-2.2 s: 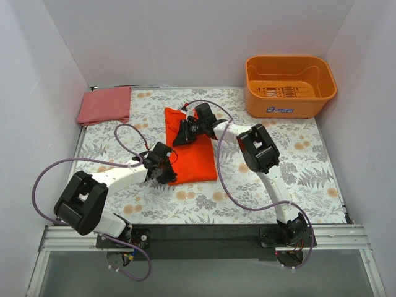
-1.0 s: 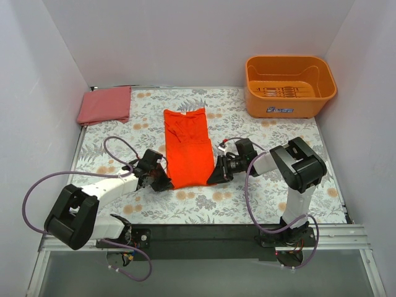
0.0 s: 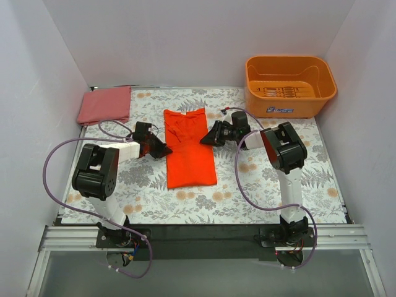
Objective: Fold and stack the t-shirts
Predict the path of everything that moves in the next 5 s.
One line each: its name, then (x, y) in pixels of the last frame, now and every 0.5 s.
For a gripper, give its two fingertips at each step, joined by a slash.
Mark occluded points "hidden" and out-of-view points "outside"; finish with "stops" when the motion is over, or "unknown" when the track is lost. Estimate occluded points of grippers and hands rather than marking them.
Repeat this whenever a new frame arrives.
robot's left gripper: (170, 152)/(171, 150) (163, 144)/(167, 140) (136, 149)/(150, 139) (135, 159)/(150, 150) (144, 161)/(159, 154) (157, 170)/(172, 164) (155, 180)/(172, 174) (154, 182)/(171, 175) (155, 182)/(171, 176) (157, 184)/(173, 178) (162, 184)/(173, 181)
robot's right gripper: (200, 141)/(202, 142) (201, 138)/(203, 139) (182, 164)/(184, 165) (181, 160)/(183, 161) (182, 150)/(184, 151) (195, 147)/(198, 148) (212, 175)/(222, 173) (212, 182)/(219, 180) (212, 182)/(217, 181) (212, 183)/(212, 183) (212, 183)/(212, 183)

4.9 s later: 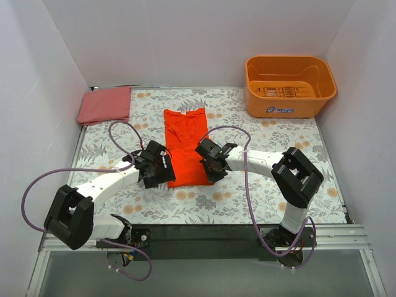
orange t-shirt: (189, 149) (189, 149) (188, 150) (190, 160) (193, 189) (192, 185) (189, 181) (188, 179) stops
robot's left gripper: (158, 185)/(174, 180) (164, 187)/(174, 184) (171, 185)/(172, 184) (171, 189)/(172, 188) (175, 236)/(177, 237) (167, 193)/(169, 192) (162, 167)/(164, 166) (162, 167)/(163, 166) (154, 165)/(162, 160) (167, 166)/(172, 163) (164, 161)/(165, 160)
robot's right gripper: (212, 183)/(212, 183) (212, 183)/(212, 183) (212, 183)/(212, 183) (216, 191)/(216, 191) (228, 225)/(228, 225) (219, 189)/(219, 189) (210, 162)/(210, 162) (208, 160)/(208, 160) (208, 150)/(212, 148) (198, 155)/(202, 153) (192, 154)/(196, 154)

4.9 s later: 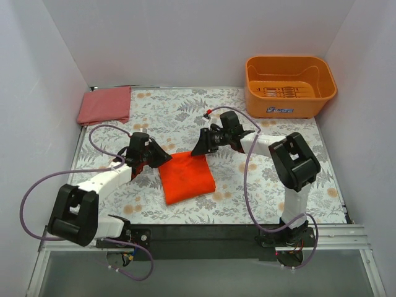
robot's left gripper: (169, 159)/(171, 157) (159, 156)/(163, 152) (175, 177)/(180, 173) (167, 194)/(170, 190) (155, 175)/(163, 169) (138, 161)/(149, 155) (137, 161)/(148, 156) (137, 161)/(148, 155) (132, 164)/(146, 155) (125, 168)/(137, 157) (127, 168)/(139, 157)
robot's right gripper: (191, 154)/(194, 153) (196, 148)/(199, 149) (200, 177)/(202, 177) (208, 188)/(210, 192) (188, 170)/(189, 171) (180, 185)/(183, 187) (174, 174)/(179, 175) (175, 167)/(182, 166) (184, 180)/(198, 166) (175, 199)/(184, 182) (170, 208)/(173, 198)

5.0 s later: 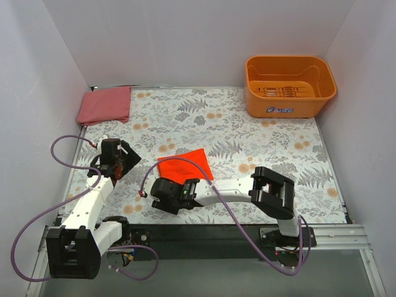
orange t-shirt: (186, 177) (186, 176) (186, 176) (186, 176) (186, 176) (186, 176) (186, 175) (185, 168) (176, 148) (161, 120) (144, 103)
robot's left gripper: (127, 168)/(139, 157) (134, 171)/(146, 160) (149, 187)/(160, 174) (160, 191)/(169, 176) (165, 192)/(172, 179) (166, 190)/(171, 179) (168, 186)/(170, 182) (167, 173)/(168, 171) (156, 145)/(157, 144) (144, 114)/(145, 113) (125, 99)/(127, 98)
robot's right gripper: (169, 208)/(172, 198) (171, 201)/(171, 201) (171, 192)/(171, 192) (172, 193)/(172, 193) (173, 192)/(173, 192) (172, 193)/(172, 193) (172, 193)/(172, 193) (173, 197)/(182, 182) (199, 180)/(215, 166) (213, 179)/(230, 168) (212, 180)/(228, 170)

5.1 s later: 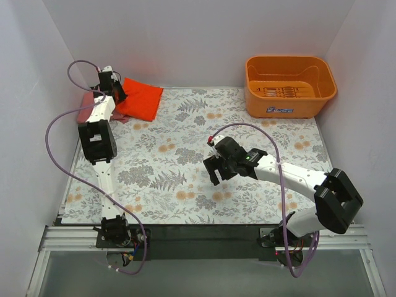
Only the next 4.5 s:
orange t-shirt: (139, 100) (127, 99) (115, 98) (110, 99) (106, 99) stops
robot's left gripper: (122, 96)/(124, 96) (105, 95)/(106, 94) (97, 98)/(99, 97) (89, 97)/(91, 96) (87, 101)/(89, 100) (79, 102)/(91, 97) (93, 100)/(110, 92) (125, 105)/(145, 95) (84, 142)/(104, 125) (98, 152)/(118, 135)
robot's right gripper: (211, 180)/(227, 171) (210, 181)/(226, 172) (210, 183)/(225, 174) (209, 182)/(224, 173) (209, 183)/(224, 174) (209, 184)/(225, 175) (220, 170)/(238, 163) (263, 136)/(287, 137) (292, 146)/(319, 149) (294, 149)/(321, 153)

